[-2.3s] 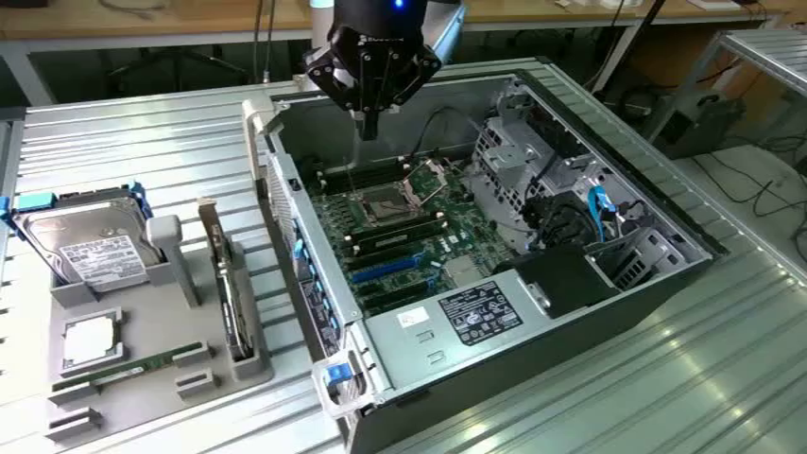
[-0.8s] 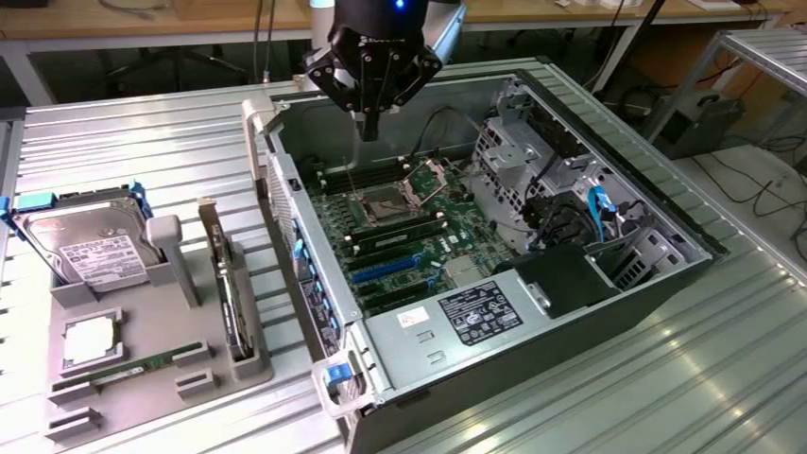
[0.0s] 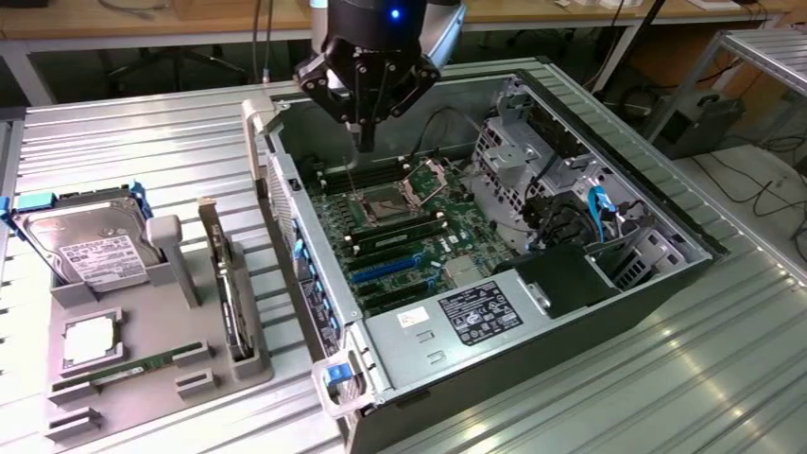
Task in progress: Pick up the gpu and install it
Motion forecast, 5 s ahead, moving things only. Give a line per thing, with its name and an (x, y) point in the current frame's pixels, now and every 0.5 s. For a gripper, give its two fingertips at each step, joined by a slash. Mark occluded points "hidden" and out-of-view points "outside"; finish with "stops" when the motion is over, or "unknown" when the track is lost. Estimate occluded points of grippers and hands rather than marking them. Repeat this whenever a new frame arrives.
gripper: (434, 144)/(434, 144) (425, 151)/(424, 151) (413, 158)/(413, 158) (391, 166)/(390, 166) (370, 171)/(370, 171) (352, 176)/(351, 176) (331, 181)/(330, 181) (308, 190)/(307, 190) (291, 197)/(290, 197) stops

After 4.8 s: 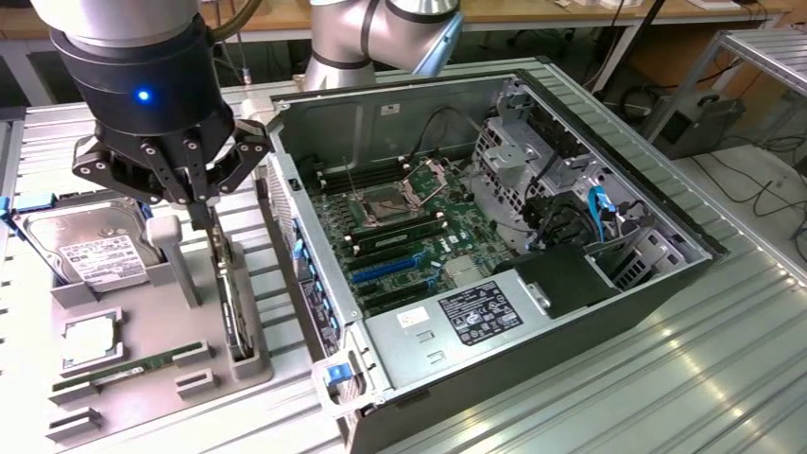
gripper: (289, 198)/(289, 198) (289, 198)/(289, 198) (311, 215)/(272, 218) (312, 222)/(274, 225) (312, 227)/(275, 230) (314, 233)/(277, 236) (314, 238)/(278, 240) (311, 244)/(275, 247) (311, 250)/(275, 253) (311, 255)/(276, 258) (311, 260)/(277, 263)

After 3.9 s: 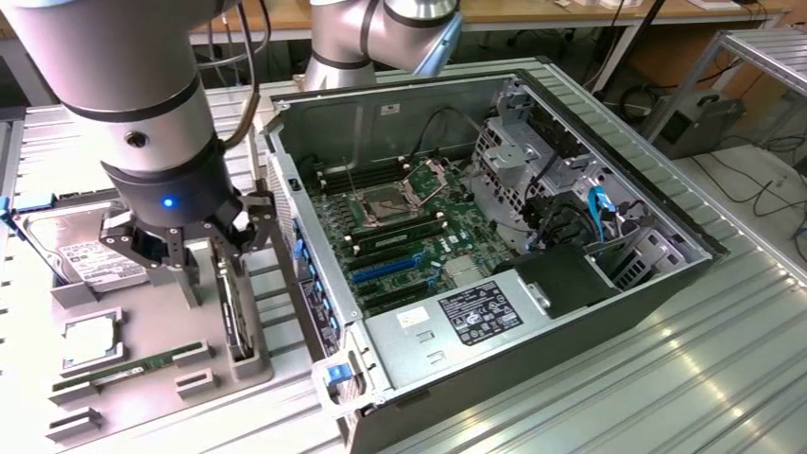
gripper: (311, 249)/(275, 252) (311, 254)/(276, 257) (311, 259)/(277, 262) (311, 265)/(277, 268) (312, 270)/(278, 273) (312, 272)/(278, 275) (312, 272)/(278, 275) (306, 273)/(285, 275) stops

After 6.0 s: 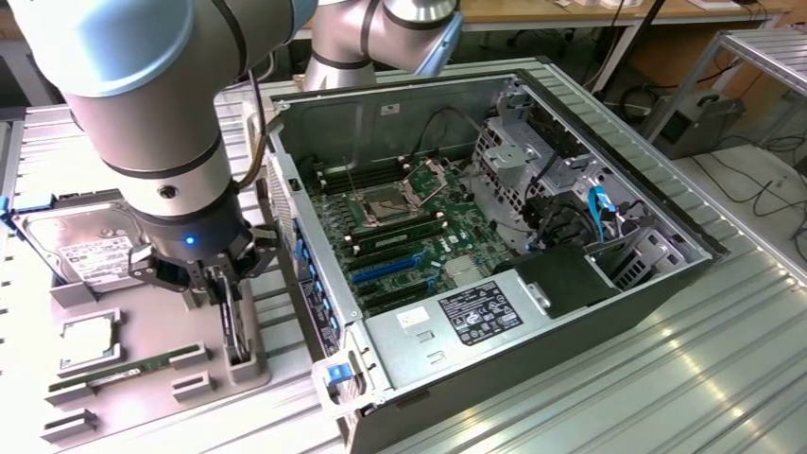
graphics card: (226, 289) (226, 289) (227, 288) (227, 285) (227, 280) (227, 269) (228, 258) (228, 247) (236, 232) (248, 215) (260, 198)
gripper: (304, 272)/(289, 273) (304, 271)/(289, 272) (305, 269)/(291, 271) (304, 267)/(290, 269) (304, 263)/(290, 265) (305, 255)/(290, 257) (309, 234)/(293, 236) (313, 216)/(296, 218) (318, 199)/(301, 201) (327, 180)/(310, 181) (343, 160)/(325, 162)

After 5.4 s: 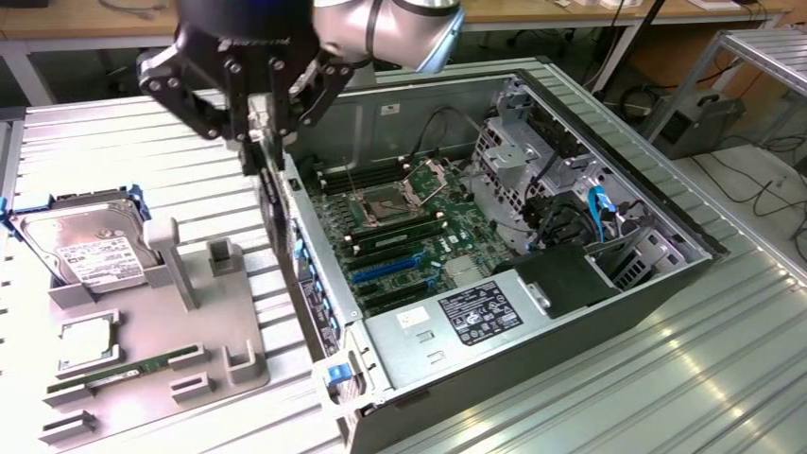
graphics card: (270, 184) (300, 163) (332, 153) (362, 150) (387, 149) (404, 150) (416, 153) (428, 155) (435, 157) (438, 159) (442, 161)
gripper: (361, 144)/(342, 145) (392, 122)/(374, 123) (420, 119)/(402, 120) (446, 120)/(429, 120) (468, 126)/(452, 127) (486, 132)/(471, 133) (500, 138)/(485, 139) (507, 145)/(493, 146) (516, 151)/(502, 152) stops

